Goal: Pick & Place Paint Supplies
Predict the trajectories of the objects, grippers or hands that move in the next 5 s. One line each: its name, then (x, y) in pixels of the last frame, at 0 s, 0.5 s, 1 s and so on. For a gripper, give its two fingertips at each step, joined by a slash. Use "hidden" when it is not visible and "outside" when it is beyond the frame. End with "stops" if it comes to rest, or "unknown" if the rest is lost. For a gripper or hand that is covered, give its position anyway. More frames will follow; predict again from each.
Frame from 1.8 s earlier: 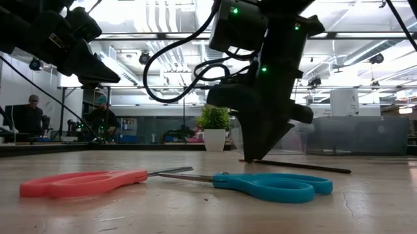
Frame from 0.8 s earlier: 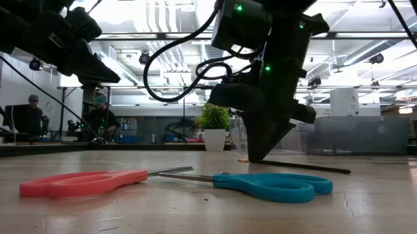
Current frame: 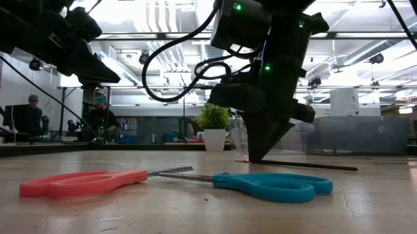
black paintbrush: (296, 164) (299, 162) (300, 138) (348, 78) (361, 55) (362, 76) (356, 105) (350, 116) hidden hidden hidden
robot's right gripper: (255, 162)/(255, 162) (254, 159)/(254, 159) (253, 146)/(253, 146) (302, 87)/(302, 87) (331, 58)/(331, 57) (332, 86)/(332, 86) (330, 111)/(330, 111) (323, 121)/(323, 121) (324, 122)/(324, 120) (324, 122)/(323, 118) (309, 89)/(311, 88)

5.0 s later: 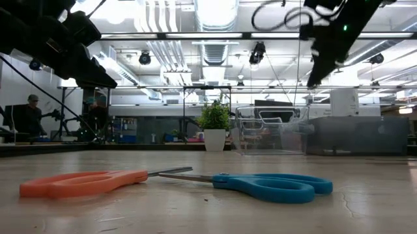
blue scissors: (257, 185) (257, 185) (257, 185) (257, 185) (257, 185) (257, 185) (257, 185) (260, 187) (258, 178) (252, 161) (249, 141)
robot's right gripper: (309, 89)/(311, 88) (293, 70)/(295, 74) (275, 88)/(279, 90) (270, 80)/(275, 82) (278, 73)/(283, 78) (290, 108)/(298, 112) (279, 149)/(290, 147) (297, 166)/(305, 160) (304, 190)/(306, 188) (304, 189)/(305, 189) (293, 129)/(294, 129)

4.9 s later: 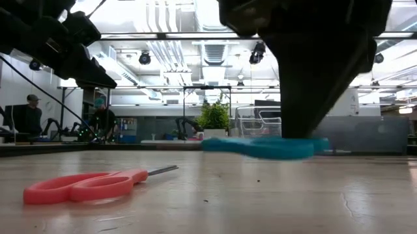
blue scissors: (248, 147) (256, 117) (264, 86) (272, 56) (269, 82) (270, 102) (272, 112) (274, 136) (276, 150) stops
robot's right gripper: (294, 143)/(294, 143) (288, 80)/(288, 80) (272, 41)/(273, 41) (290, 57)/(291, 57) (273, 84)/(273, 84) (273, 105)/(274, 106) (280, 118)/(281, 118) (277, 117)/(282, 118) (272, 115)/(285, 119) (261, 97)/(273, 103) (305, 72)/(314, 76)

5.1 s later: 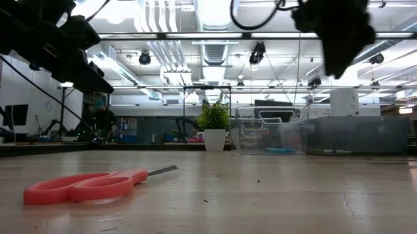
red and black scissors: hidden hidden hidden hidden hidden hidden hidden hidden hidden (321, 27) (303, 38)
robot's right gripper: (324, 75)/(333, 79) outside outside outside outside outside outside outside outside (401, 43)/(401, 44) (317, 37)/(318, 37)

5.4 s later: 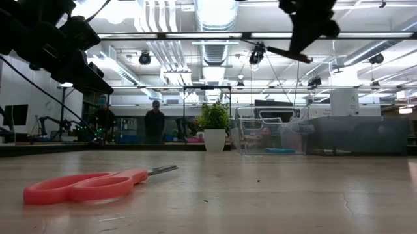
red and black scissors: (279, 51) (264, 88) (262, 113) (263, 106) (261, 110) (261, 120) (262, 136) (265, 146) stops
robot's right gripper: (293, 55)/(294, 56) (263, 80)/(264, 80) (265, 121)/(266, 121) (267, 107)/(268, 108) (267, 113)/(268, 113) (265, 124)/(266, 124) (254, 127)/(256, 127) (248, 125)/(262, 129) (246, 116)/(260, 120) (234, 57)/(244, 67) outside

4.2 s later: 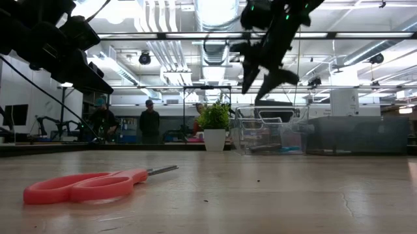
coral pink scissors: (94, 185) (94, 185) (94, 185) (94, 185) (94, 185) (127, 184) (237, 180) (313, 172) (317, 168) stops
robot's left gripper: (112, 92)/(110, 90) (112, 92)/(110, 90) (112, 92)/(110, 90) (111, 93)/(109, 91) (110, 95)/(108, 93) (108, 97)/(106, 95) (108, 98)/(105, 97) stops
robot's right gripper: (244, 97)/(256, 103) (227, 24)/(236, 39) outside (95, 48)/(113, 63) (63, 125)/(92, 132) (124, 179)/(141, 174) (255, 187)/(245, 177) (327, 182)/(306, 170) (298, 99)/(292, 101) (318, 91)/(319, 96) (335, 161)/(333, 157)

